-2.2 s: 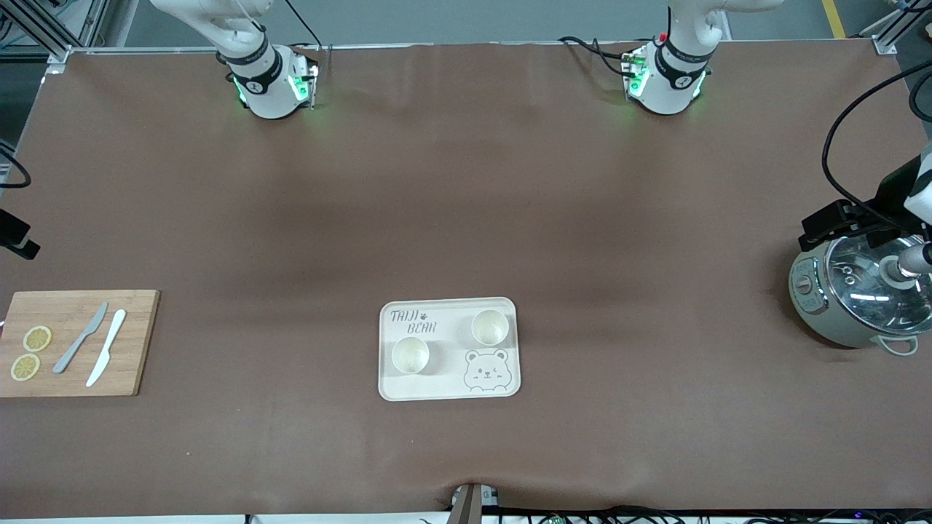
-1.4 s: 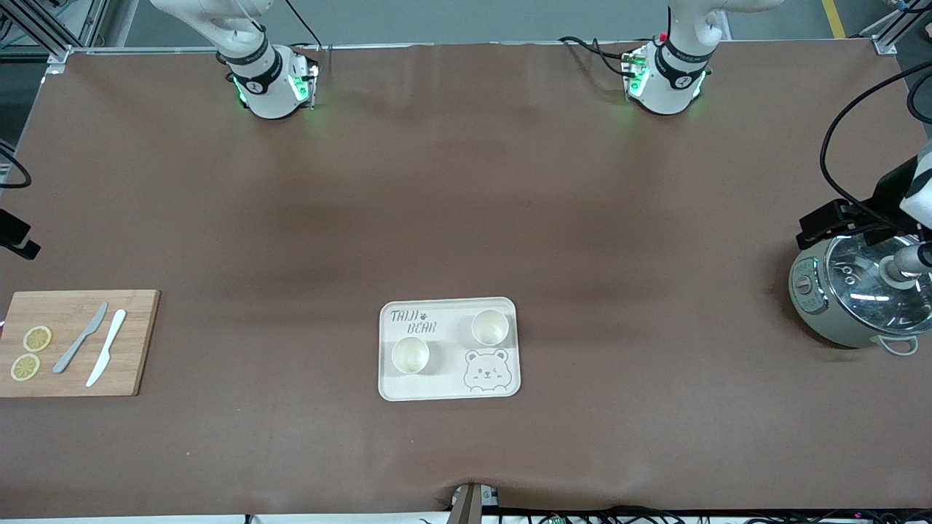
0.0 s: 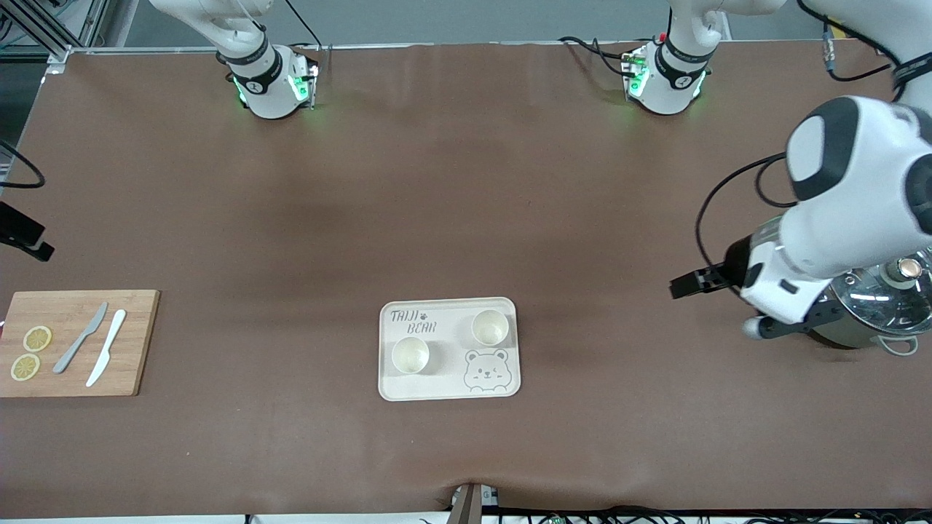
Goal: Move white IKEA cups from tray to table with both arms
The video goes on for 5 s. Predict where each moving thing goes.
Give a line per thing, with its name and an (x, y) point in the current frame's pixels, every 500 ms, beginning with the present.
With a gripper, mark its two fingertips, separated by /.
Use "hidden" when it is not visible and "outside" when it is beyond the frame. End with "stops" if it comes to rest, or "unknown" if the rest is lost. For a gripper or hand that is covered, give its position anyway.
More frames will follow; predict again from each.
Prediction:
white cup: (489, 327) (489, 327) (489, 327) (489, 327) (489, 327) (492, 330) (496, 334) (503, 339) (531, 345) (589, 358) (651, 370)
robot's left gripper: (672, 294)/(718, 282) (590, 315)/(634, 303) (522, 328)/(563, 315) (495, 329)/(534, 317) (486, 326)/(524, 315) (492, 326)/(513, 319) (503, 325)/(504, 324) (515, 336)/(516, 335) (543, 339)/(544, 339) (599, 352)/(600, 351) (661, 364)/(662, 363)
robot's right gripper: outside/(48, 258) (56, 287)/(107, 292) (186, 317)/(231, 331) (288, 324)/(332, 338) (318, 327)/(361, 339) (353, 341)/(393, 351) (360, 347)/(398, 357) (373, 344)/(411, 353) (380, 341)/(418, 349) (390, 346)/(411, 350) (402, 348)/(403, 349)

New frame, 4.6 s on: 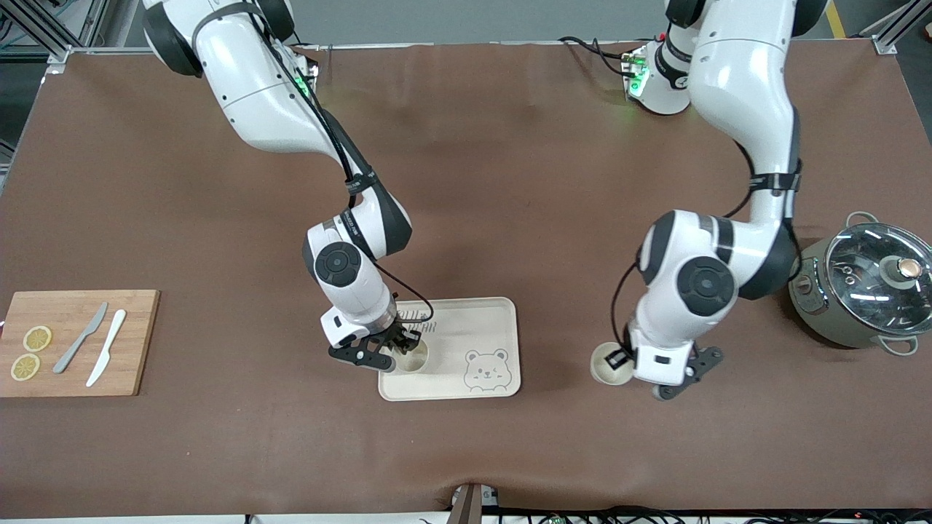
white cup: (411, 355) (411, 349) (376, 347) (248, 344) (180, 343) (159, 346) (180, 354) (199, 360) (210, 364) stops
white cup: (612, 362) (666, 373) (700, 375) (710, 377) stops
robot's left gripper: (622, 356)/(623, 356) (678, 366)/(678, 365) (713, 367)/(714, 366) (724, 370)/(725, 369) (719, 368)/(720, 368) (713, 373)/(730, 363) (709, 379)/(745, 363) (724, 384)/(764, 369) (742, 377)/(785, 363) (770, 340)/(819, 330) (796, 292)/(849, 283)
robot's right gripper: (394, 348)/(407, 350) (402, 348)/(403, 348) (373, 345)/(375, 346) (239, 344)/(241, 344) (144, 342)/(146, 342) (145, 350)/(146, 350) (169, 358)/(171, 358) (192, 367)/(193, 367) (191, 368)/(202, 367) (162, 368)/(199, 364) (108, 335)/(149, 333)

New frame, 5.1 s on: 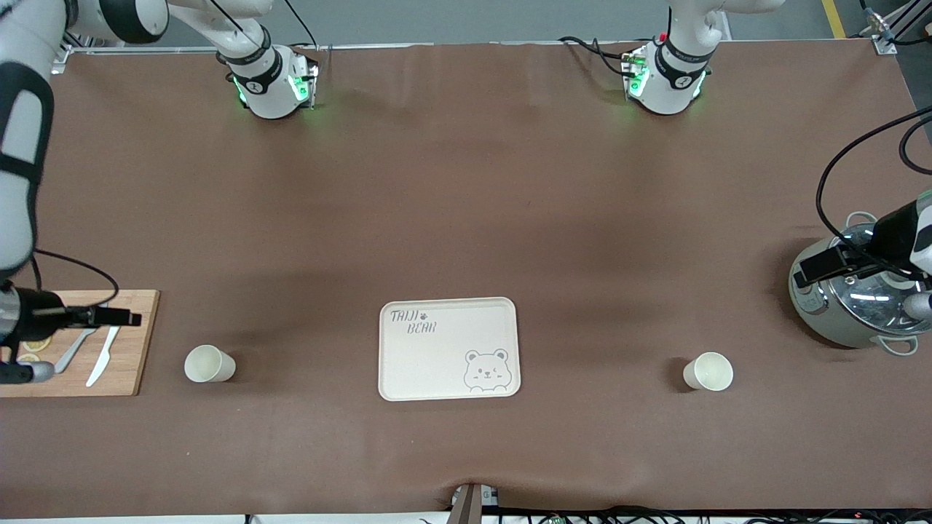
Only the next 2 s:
robot's left gripper: (800, 282)/(854, 273) (830, 256)/(887, 248) (874, 206)/outside (865, 192)/(927, 183) (858, 191)/(919, 182)
robot's right gripper: (95, 319)/(138, 318) (49, 239)/(104, 243) (40, 193)/(98, 196) (47, 184)/(103, 186) (47, 186)/(103, 188)

